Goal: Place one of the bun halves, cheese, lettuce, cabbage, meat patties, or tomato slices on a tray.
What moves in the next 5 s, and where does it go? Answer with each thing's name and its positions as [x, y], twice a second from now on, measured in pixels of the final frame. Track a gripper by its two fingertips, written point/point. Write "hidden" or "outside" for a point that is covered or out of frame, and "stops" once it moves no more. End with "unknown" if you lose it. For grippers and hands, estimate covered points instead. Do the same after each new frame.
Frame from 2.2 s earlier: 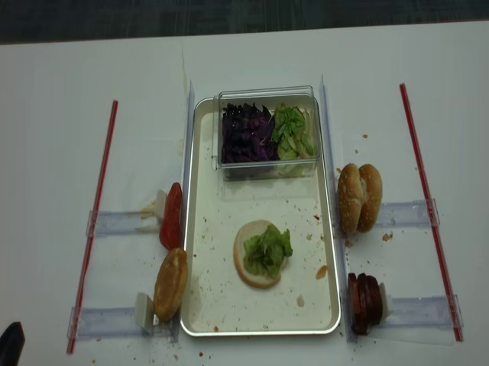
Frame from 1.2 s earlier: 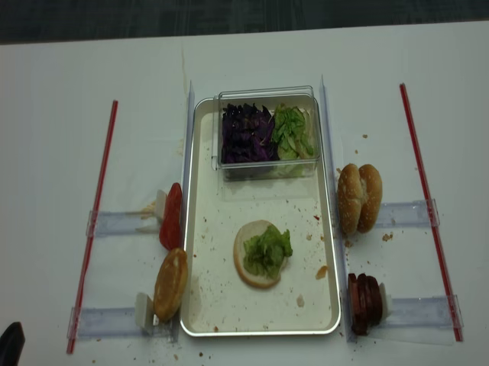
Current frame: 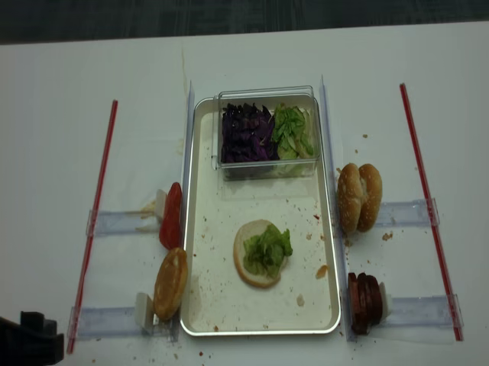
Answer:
black robot gripper: [0, 355]/[50, 349] [11, 364]/[66, 358] [14, 352]/[69, 342] [28, 307]/[79, 300] [54, 231]/[96, 232] [64, 205]/[104, 206] [104, 199]/[142, 205] [144, 193]/[180, 206] [156, 200]/[190, 213] [161, 207]/[190, 218] [164, 212]/[187, 221]

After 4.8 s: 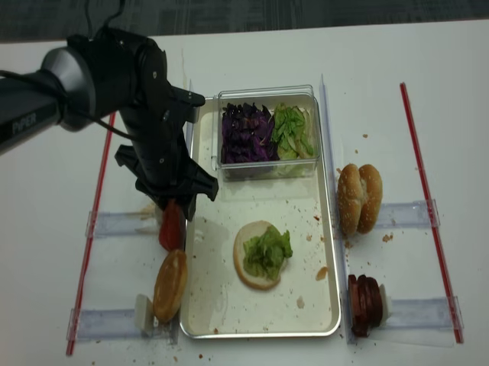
red tomato slice: [173, 214] [173, 215] [173, 215] [173, 215] [172, 211] [179, 215] [251, 243] [273, 236] [269, 248] [263, 255] [259, 255]
black robot gripper: [163, 210]/[189, 221] [165, 213]/[185, 221] [168, 216]/[180, 221] [170, 216]/[176, 218] [169, 206]/[175, 209] [179, 205]/[185, 208] [250, 234]/[256, 239] [271, 231]/[276, 235] [267, 242]/[273, 248] [262, 249]/[267, 254] [246, 243]/[274, 257]

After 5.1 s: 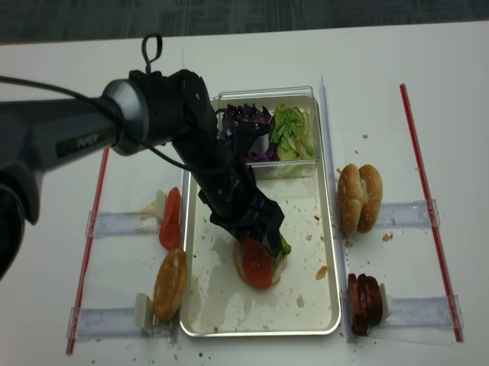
black robot gripper: [243, 242]/[276, 258] [246, 220]/[271, 232] [243, 199]/[272, 208] [200, 198]/[220, 206] [131, 164]/[175, 180] [51, 163]/[99, 164] [47, 194]/[96, 193] [25, 293]/[80, 286] [13, 350]/[69, 335] [6, 338]/[55, 329] [0, 326]/[41, 323]

